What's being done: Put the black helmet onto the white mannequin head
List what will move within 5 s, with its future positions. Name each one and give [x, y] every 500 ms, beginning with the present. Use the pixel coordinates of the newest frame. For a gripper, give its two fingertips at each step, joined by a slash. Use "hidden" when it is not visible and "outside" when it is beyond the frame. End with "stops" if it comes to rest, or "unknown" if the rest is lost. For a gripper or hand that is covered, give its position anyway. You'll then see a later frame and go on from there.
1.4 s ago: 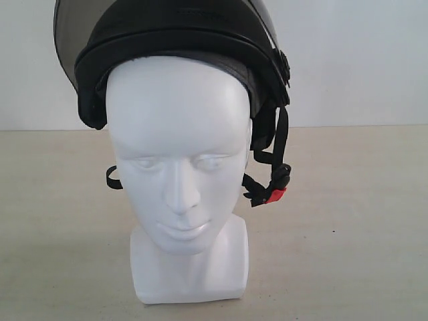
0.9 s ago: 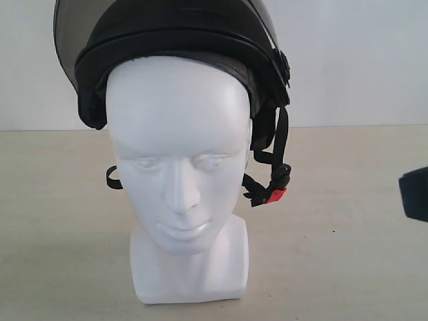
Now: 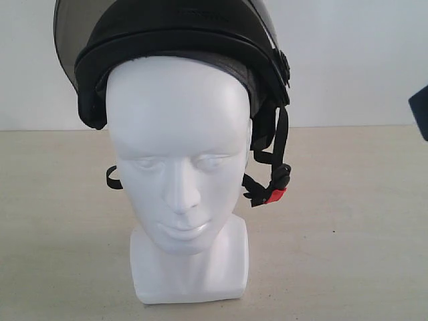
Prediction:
robot's left gripper: outside outside outside outside outside outside outside [147, 16]/[148, 16] [166, 24]/[167, 25] [184, 29]/[185, 30] [182, 22]/[184, 22]
robot's right gripper: [410, 108]/[410, 108] outside outside stops

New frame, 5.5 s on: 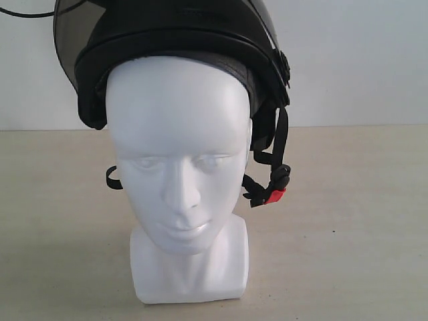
robot's left gripper: [181, 21]/[182, 22] [177, 16]/[178, 17] [174, 12]/[175, 13] [167, 14]/[168, 14] [165, 12]/[166, 13] [152, 10]/[154, 10] outside outside outside outside outside

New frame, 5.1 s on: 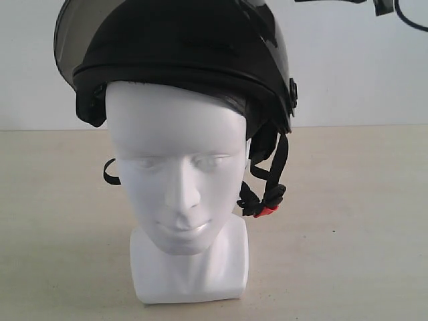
black helmet with tinted visor: [181, 60] [180, 60] [179, 61] [179, 61] [179, 61] [179, 61] [180, 61] [182, 62] [183, 62] [183, 63] [171, 71]
robot's left gripper: outside outside outside [144, 0]/outside [100, 11]/[102, 10] [113, 41]/[115, 40] [124, 36]/[126, 36] [131, 26]/[133, 25] [145, 21]/[146, 20] [145, 21]/[146, 20] [124, 33]/[126, 32]

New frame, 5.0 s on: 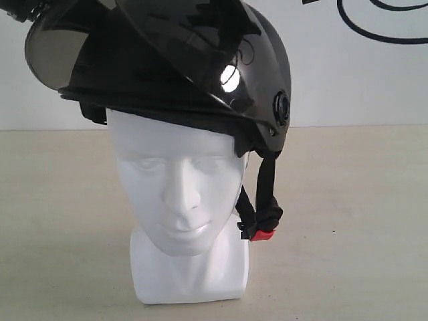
black helmet with tinted visor: [171, 71] [173, 76] [177, 92] [180, 101] [183, 109] [187, 120] [189, 125] [188, 125] [187, 124] [184, 124] [179, 124]
robot's left gripper: [124, 33]/[126, 32] [109, 57]/[110, 56] [99, 67]/[100, 67] [99, 69]/[100, 69] [96, 71]/[98, 71] [92, 84]/[93, 83] [93, 100]/[94, 100] [92, 102]/[94, 101] [90, 124]/[91, 124] [75, 113]/[76, 113] [18, 97]/[19, 97]
robot's right gripper: outside outside outside [170, 9]/[171, 10] [176, 36]/[176, 36] [175, 67]/[176, 67] [186, 115]/[186, 115] [189, 123]/[189, 124] [201, 174]/[202, 174] [211, 98]/[223, 106] [320, 66]/[358, 80]

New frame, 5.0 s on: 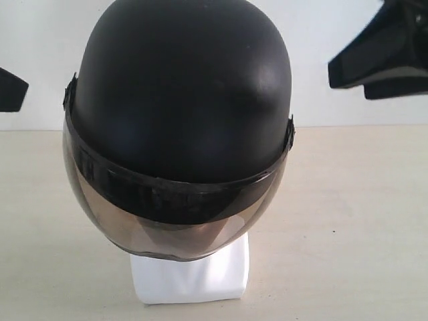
black helmet with tinted visor: [179, 124] [179, 124] [179, 124] [169, 125] [175, 124] stops
robot's left gripper: [18, 97]/[19, 97] [20, 70]/[22, 70] [63, 98]/[65, 98] [75, 108]/[77, 108] [84, 134]/[85, 134] [80, 133]/[82, 133] [80, 125]/[82, 126] [69, 124]/[71, 124] [9, 73]/[11, 73] outside outside
robot's right gripper: [320, 66]/[358, 80] [339, 136]/[339, 136] [300, 127]/[301, 128] [280, 117]/[280, 117] [274, 55]/[275, 56] [274, 54]/[275, 54] [276, 51]/[277, 51] [277, 53]/[277, 53] [323, 23]/[324, 23] outside outside

